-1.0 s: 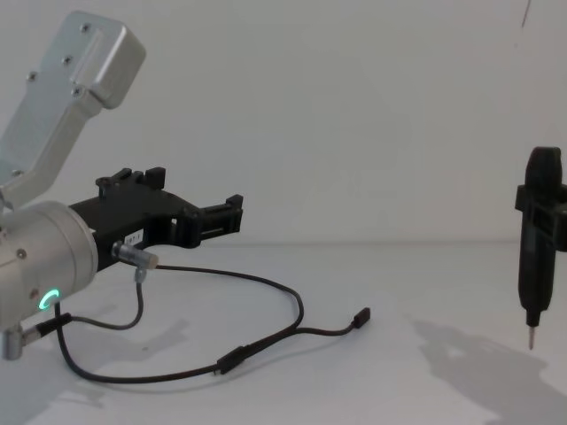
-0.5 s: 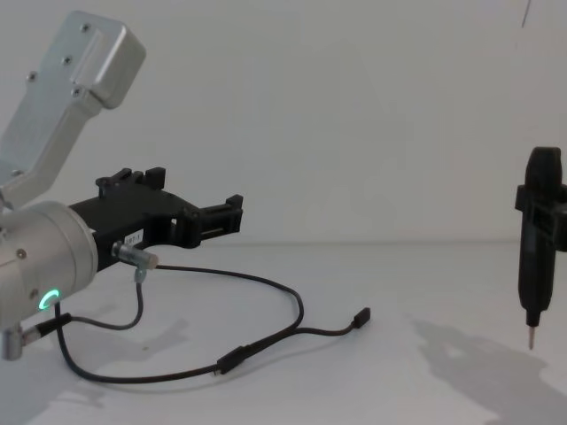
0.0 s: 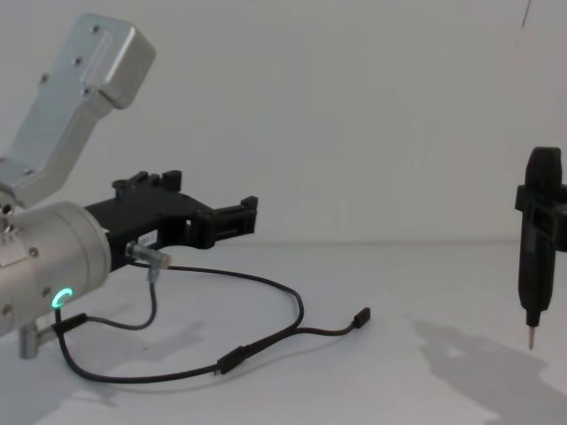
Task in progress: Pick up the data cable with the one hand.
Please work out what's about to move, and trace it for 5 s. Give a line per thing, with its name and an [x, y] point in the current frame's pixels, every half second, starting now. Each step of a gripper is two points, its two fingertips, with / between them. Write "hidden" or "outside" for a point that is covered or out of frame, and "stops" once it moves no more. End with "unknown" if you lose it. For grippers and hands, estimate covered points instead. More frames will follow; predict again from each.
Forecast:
black data cable: [213, 328] [213, 328] [213, 328] [213, 328] [213, 328] [213, 328] [211, 327] [211, 326] [215, 324] [220, 322] [224, 321]
black voltage tester pen: [539, 237] [539, 237] [539, 237] [539, 237] [539, 237] [539, 237] [539, 237] [539, 237] [539, 237] [524, 221] [501, 194]
left gripper: [173, 183]/[252, 215] [219, 228]/[291, 257] [239, 271]/[307, 304] [252, 297]/[314, 329] [260, 312]/[314, 341] [268, 326]/[314, 353] [281, 333]/[306, 347] [294, 331]/[305, 337] [304, 321]/[316, 326] [308, 313]/[319, 318] [307, 308]/[318, 312]
right gripper: [522, 198]/[561, 197] [522, 198]/[561, 197] [522, 198]/[561, 197] [522, 198]/[561, 197] [522, 198]/[561, 197] [522, 198]/[561, 197] [522, 198]/[561, 197] [522, 198]/[561, 197] [522, 198]/[561, 197] [509, 181]/[548, 181] [487, 153]/[526, 155]

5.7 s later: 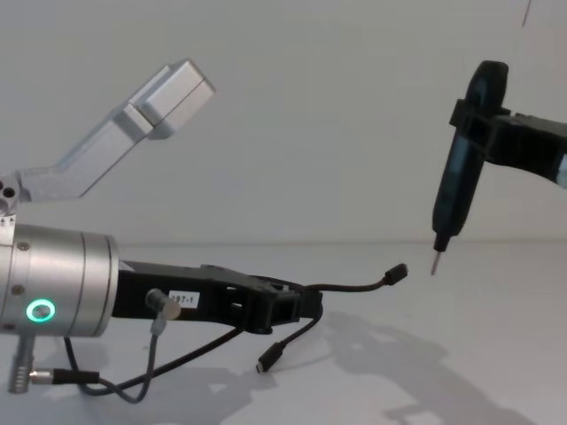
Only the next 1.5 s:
black voltage tester pen: [468, 156] [448, 160] [437, 168] [439, 174]
right gripper: [457, 113]/[496, 119] [438, 118]/[476, 124] [429, 128]/[465, 134] [431, 136]/[466, 141]

